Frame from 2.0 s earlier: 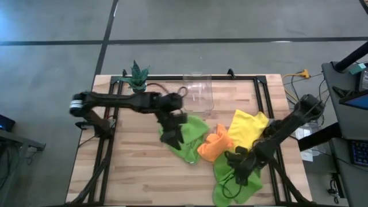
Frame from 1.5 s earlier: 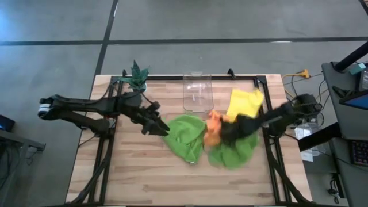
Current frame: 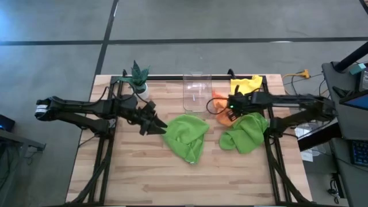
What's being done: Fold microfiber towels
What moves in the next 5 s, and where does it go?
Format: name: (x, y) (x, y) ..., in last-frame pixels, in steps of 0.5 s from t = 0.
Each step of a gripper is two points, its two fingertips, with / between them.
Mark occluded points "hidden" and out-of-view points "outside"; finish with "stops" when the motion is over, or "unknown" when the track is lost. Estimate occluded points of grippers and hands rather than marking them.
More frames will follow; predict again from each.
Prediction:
green microfiber towel: (185, 137) (185, 137) (185, 137) (185, 137) (185, 137) (185, 137) (185, 137) (185, 138) (187, 140) (193, 139) (195, 140)
robot's left gripper: (167, 127)/(167, 132) (162, 140)/(162, 149) (160, 146)/(161, 155) (154, 153)/(155, 162) (155, 157)/(157, 166) (157, 158)/(158, 167) (157, 158)/(159, 167) (157, 157)/(159, 166) (166, 141)/(165, 152) (167, 128)/(168, 141) (172, 129)/(174, 142)
robot's right gripper: (236, 111)/(241, 108) (217, 135)/(217, 130) (193, 164)/(194, 158) (188, 168)/(188, 162) (189, 162)/(189, 157) (189, 162)/(189, 158) (188, 157)/(189, 157) (187, 153)/(187, 153) (187, 128)/(187, 128) (193, 122)/(193, 122) (194, 118)/(194, 118)

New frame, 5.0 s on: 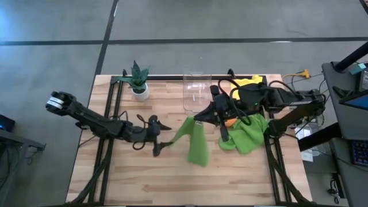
green microfiber towel: (195, 140) (196, 136) (195, 129) (193, 122) (193, 122) (193, 122) (193, 120) (192, 119) (191, 123) (189, 128) (186, 153)
robot's left gripper: (172, 129)/(174, 142) (175, 136)/(176, 143) (176, 139)/(177, 146) (174, 126)/(177, 133) (180, 130)/(182, 136) (183, 131)/(185, 138) (184, 125)/(188, 131) (178, 125)/(180, 127) (166, 122)/(166, 122) (156, 125)/(156, 125) (152, 157)/(152, 157)
robot's right gripper: (194, 118)/(194, 118) (195, 117)/(195, 117) (195, 105)/(195, 105) (193, 101)/(193, 101) (193, 101)/(193, 101) (194, 98)/(194, 98) (194, 96)/(194, 96) (194, 97)/(194, 97) (206, 100)/(206, 100) (218, 100)/(218, 100) (222, 138)/(222, 138)

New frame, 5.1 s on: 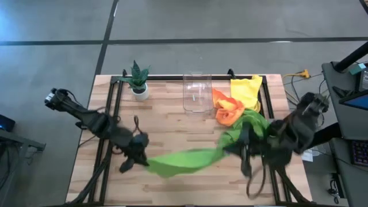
green microfiber towel: (185, 161) (175, 194) (171, 177) (172, 172) (173, 168) (173, 162) (173, 153) stops
robot's left gripper: (149, 166)/(149, 166) (136, 189)/(136, 189) (130, 177)/(130, 177) (126, 182)/(126, 182) (139, 156)/(139, 156) (144, 136)/(144, 136) (145, 128)/(145, 130) (143, 130)/(146, 137) (166, 148)/(166, 154) (186, 161)/(186, 165) (184, 162)/(184, 163)
robot's right gripper: (223, 151)/(223, 151) (215, 188)/(215, 188) (215, 176)/(215, 176) (216, 175)/(216, 175) (209, 160)/(209, 160) (204, 140)/(204, 140) (205, 129)/(207, 128) (201, 154)/(205, 148) (206, 178)/(209, 174) (208, 174)/(211, 169) (210, 171)/(212, 165)

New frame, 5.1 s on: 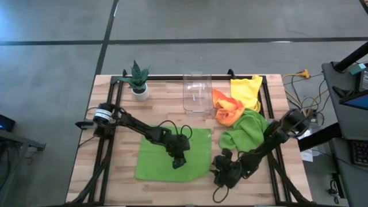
robot's left gripper: (183, 163)/(183, 163) (183, 162)/(183, 162) (184, 160)/(184, 160) (184, 160)/(184, 160) (184, 159)/(184, 159) (184, 159)/(184, 159) (184, 160)/(184, 160) (184, 160)/(184, 160) (184, 160)/(184, 160) (184, 159)/(184, 159) (180, 149)/(180, 149)
robot's right gripper: (210, 170)/(211, 164) (205, 182)/(206, 175) (201, 180)/(202, 174) (202, 180)/(203, 174) (199, 184)/(199, 181) (205, 186)/(205, 186) (214, 181)/(214, 180) (207, 163)/(209, 159) (202, 147)/(204, 145) (209, 137)/(209, 137) (202, 137)/(203, 136)

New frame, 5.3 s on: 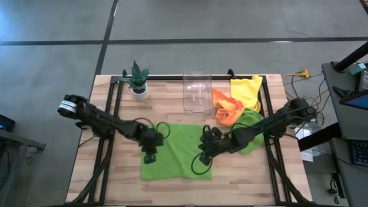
robot's left gripper: (156, 153)/(156, 153) (143, 155)/(143, 155) (149, 159)/(149, 159) (142, 161)/(142, 161) (138, 157)/(138, 157) (134, 144)/(134, 144) (134, 137)/(139, 141) (138, 130)/(145, 132) (141, 130)/(149, 132) stops
robot's right gripper: (198, 147)/(199, 146) (199, 150)/(199, 150) (199, 150)/(199, 150) (200, 154)/(200, 153) (196, 158)/(197, 157) (188, 155)/(188, 155) (187, 155)/(188, 155) (187, 155)/(187, 155) (188, 156)/(188, 156) stops

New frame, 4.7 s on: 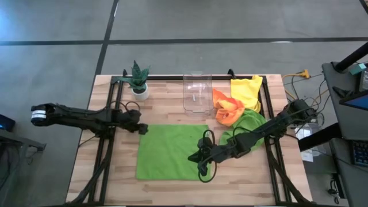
green microfiber towel: (174, 152) (174, 152) (174, 151) (175, 150) (179, 150) (184, 151) (187, 153) (190, 152) stops
robot's left gripper: (140, 132)/(145, 133) (141, 133)/(145, 134) (142, 134)/(143, 134) (150, 128)/(150, 128) (162, 125)/(162, 125) (180, 129)/(180, 129) (194, 133)/(194, 133) (202, 135)/(202, 135) (209, 133)/(209, 133) (207, 131)/(210, 132) (187, 131)/(191, 135)
robot's right gripper: (188, 159)/(188, 158) (189, 160)/(189, 160) (183, 157)/(183, 157) (184, 157)/(184, 156) (189, 165)/(189, 164) (206, 170)/(206, 169) (212, 175)/(212, 175) (215, 178)/(215, 178) (215, 179)/(215, 178) (216, 180)/(216, 180) (209, 170)/(209, 169)

